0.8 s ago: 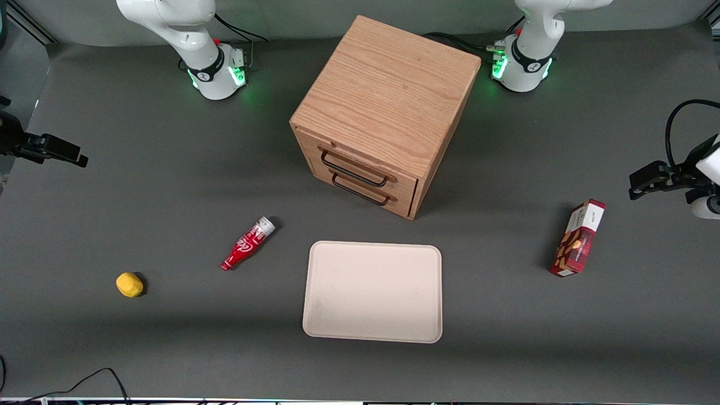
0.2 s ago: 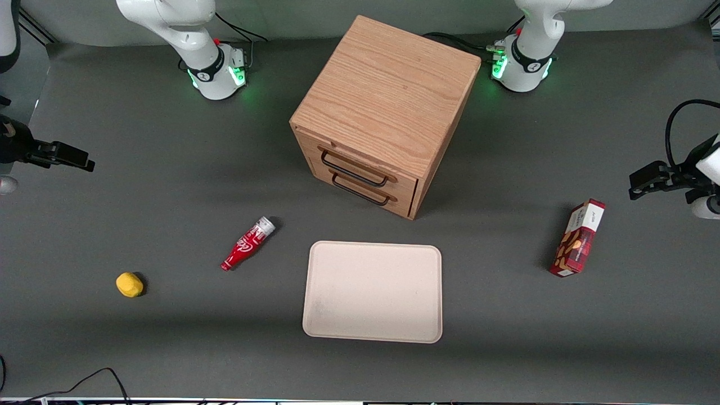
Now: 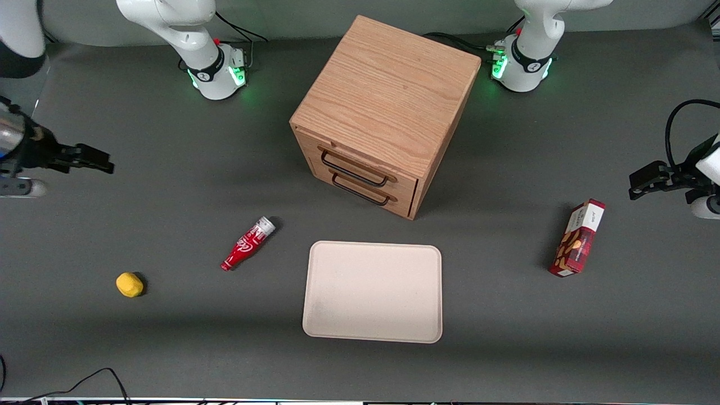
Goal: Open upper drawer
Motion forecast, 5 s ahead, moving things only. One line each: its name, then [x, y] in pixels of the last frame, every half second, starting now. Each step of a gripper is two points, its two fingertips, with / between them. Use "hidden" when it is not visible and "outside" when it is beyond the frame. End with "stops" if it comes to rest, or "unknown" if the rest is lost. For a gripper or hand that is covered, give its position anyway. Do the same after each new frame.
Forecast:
wooden upper drawer with black handle: [378, 119] [378, 119] [378, 119] [378, 119] [378, 119] [378, 119] [378, 119] [376, 124] [367, 143] [358, 162] [342, 190]
gripper: [73, 170]/[114, 170] [113, 167]/[155, 161] [177, 184]/[215, 169] [272, 196]/[305, 170] [321, 200]/[346, 171] [331, 191]/[353, 161] [329, 193]/[350, 163] [324, 203]/[344, 174] [317, 217]/[337, 187] [293, 246]/[316, 216] [268, 271]/[294, 242]

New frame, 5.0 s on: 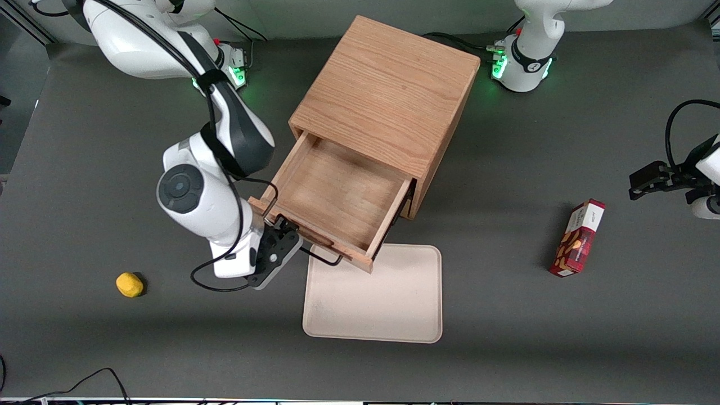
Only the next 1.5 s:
wooden upper drawer with black handle: [341, 192] [335, 204] stops
gripper: [268, 272]/[294, 243] [251, 284]/[280, 255] [217, 285]/[251, 254] [122, 225]/[160, 221]

